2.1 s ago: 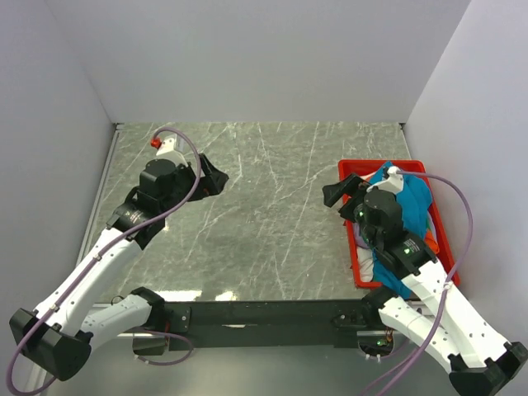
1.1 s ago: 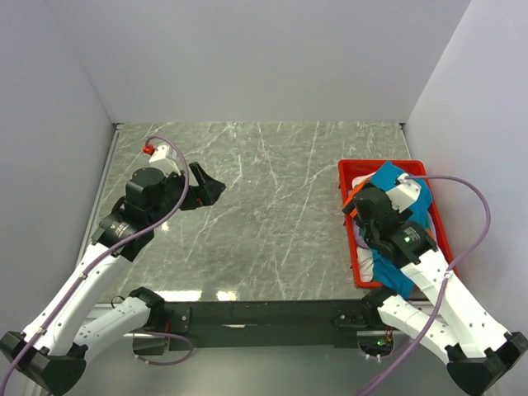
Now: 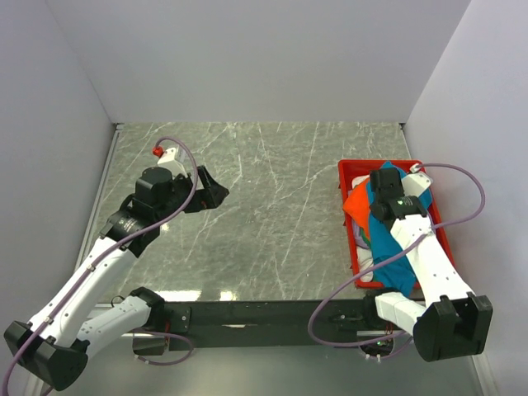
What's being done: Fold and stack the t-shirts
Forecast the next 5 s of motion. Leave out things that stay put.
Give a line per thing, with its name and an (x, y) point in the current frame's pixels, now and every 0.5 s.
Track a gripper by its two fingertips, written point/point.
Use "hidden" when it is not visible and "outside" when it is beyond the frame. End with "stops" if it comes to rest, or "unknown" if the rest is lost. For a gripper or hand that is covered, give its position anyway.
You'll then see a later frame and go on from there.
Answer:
teal t-shirt: (398, 227) (392, 219) (375, 172) (266, 159) (230, 194) (229, 197) (229, 197) (229, 197) (229, 197) (230, 194) (240, 188)
robot's left gripper: (203, 194)/(227, 191) (203, 193)/(227, 190) (195, 181)/(221, 176) (172, 166)/(199, 156) (184, 204)/(204, 193) (160, 222)/(173, 206) (170, 236)/(179, 223) (173, 242)/(180, 232) (184, 239)/(186, 235) (187, 217)/(187, 217) (185, 213)/(193, 204)
robot's right gripper: (386, 212)/(386, 212) (396, 172)/(396, 172) (357, 91)/(357, 91) (292, 91)/(293, 91) (285, 196)/(299, 199) (211, 218)/(224, 214) (197, 214)/(210, 210) (203, 214)/(210, 211) (224, 203)/(224, 203) (255, 177)/(255, 177) (302, 169)/(302, 169)

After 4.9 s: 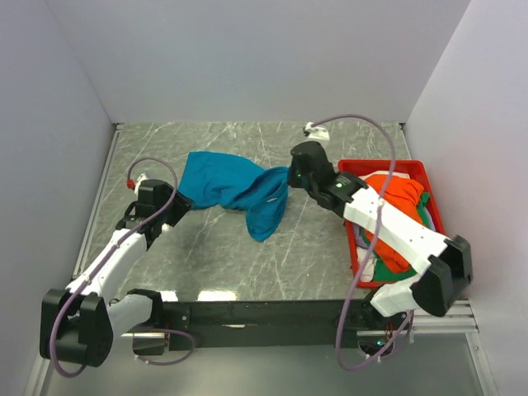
teal t-shirt: (237, 188) (253, 190) (254, 190) (254, 186) (253, 181) (254, 180) (243, 178) (239, 179) stops
robot's left gripper: (185, 211)/(193, 202) (185, 207)/(192, 198) (189, 216)/(195, 208) (186, 193)/(186, 193) (144, 163)/(144, 163) (127, 111)/(127, 111) (121, 137)/(122, 137) (149, 210)/(157, 194) (145, 230)/(152, 215) (147, 235)/(154, 220) (147, 235)/(154, 219)
robot's right gripper: (292, 171)/(292, 171) (329, 164)/(329, 164) (326, 160)/(326, 160) (329, 148)/(329, 148) (360, 132)/(360, 132) (341, 73)/(341, 73) (339, 101)/(339, 101) (314, 184)/(329, 193) (308, 212)/(323, 220) (331, 205)/(345, 215) (336, 214)/(350, 225)

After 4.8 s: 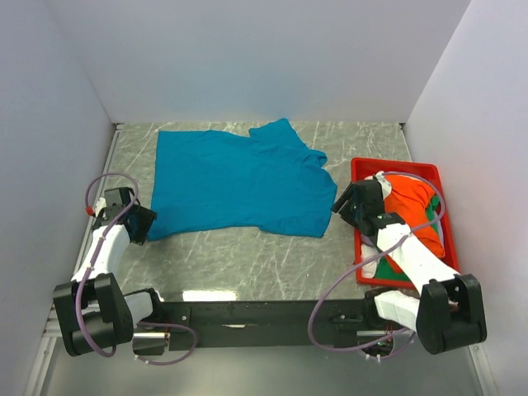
robot's left gripper: (147, 234)/(154, 219) (147, 235)/(154, 219) (147, 242)/(153, 228) (147, 244)/(151, 235) (149, 233)/(149, 233) (148, 223)/(148, 223) (146, 217)/(146, 217) (137, 214)/(137, 214) (136, 219)/(136, 219) (142, 202)/(142, 202) (151, 186)/(151, 186)
robot's right gripper: (335, 206)/(350, 217) (339, 221)/(354, 233) (321, 230)/(337, 239) (314, 225)/(330, 234) (312, 224)/(328, 232) (308, 226)/(323, 234) (316, 226)/(316, 226) (324, 222)/(324, 222) (325, 224)/(325, 224) (323, 206)/(323, 206) (326, 196)/(326, 196)

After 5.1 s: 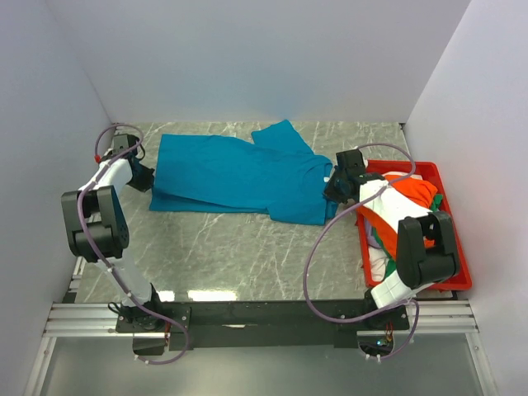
robot's left gripper: (151, 186)/(151, 186) (151, 181)/(151, 181) (148, 188)/(156, 174) (154, 207)/(162, 191) (157, 205)/(164, 190) (159, 202)/(166, 188) (161, 192)/(168, 178) (158, 192)/(166, 178) (160, 185)/(167, 172) (163, 179)/(170, 167) (163, 173)/(170, 162)
robot's right gripper: (326, 196)/(326, 196) (324, 194)/(324, 194) (317, 187)/(331, 195) (312, 219)/(324, 225) (316, 219)/(316, 219) (306, 181)/(306, 181) (309, 169)/(309, 169) (310, 165)/(310, 165) (307, 165)/(316, 172) (286, 184)/(297, 188) (284, 187)/(297, 191)

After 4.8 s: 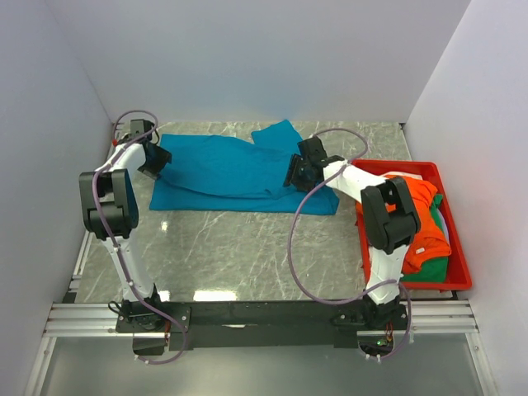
robot's left gripper: (162, 175)/(169, 164) (163, 172)/(170, 160) (165, 170)/(172, 158) (172, 178)/(181, 166) (174, 184)/(183, 171) (183, 183)/(194, 171) (183, 181)/(193, 169) (173, 179)/(184, 166) (167, 198)/(177, 184) (166, 198)/(175, 183) (160, 197)/(169, 181)
robot's right gripper: (285, 185)/(297, 190) (284, 186)/(295, 190) (287, 177)/(287, 177) (290, 164)/(290, 164) (290, 162)/(297, 166) (300, 172)/(310, 175) (297, 178)/(304, 179) (296, 154)/(306, 157) (308, 174)/(313, 176) (297, 174)/(302, 175) (299, 161)/(309, 164)

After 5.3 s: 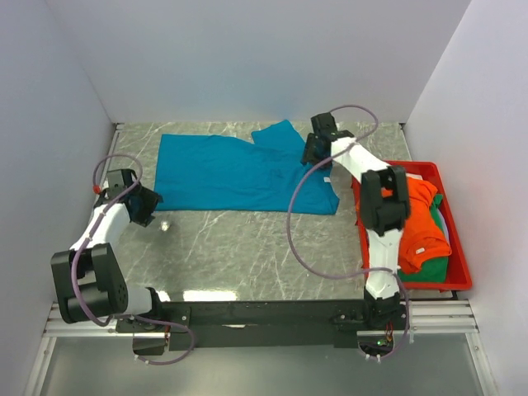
teal t-shirt: (242, 173) (242, 173) (242, 173) (239, 175) (237, 176) (238, 180) (244, 198) stops
robot's left gripper: (154, 216)/(161, 201) (155, 223)/(161, 210) (152, 210)/(152, 209) (143, 213)/(143, 213) (141, 215)/(141, 215) (132, 217)/(132, 217) (125, 237)/(128, 230) (129, 180)/(138, 168) (146, 159)/(154, 153) (155, 162)/(162, 157) (155, 165)/(161, 160)
robot's right gripper: (306, 165)/(318, 168) (314, 195)/(326, 201) (315, 203)/(326, 210) (316, 207)/(327, 215) (315, 209)/(322, 214) (325, 210)/(325, 210) (324, 230)/(333, 237) (312, 179)/(326, 185) (289, 123)/(303, 126) (283, 124)/(296, 125) (281, 130)/(293, 131)

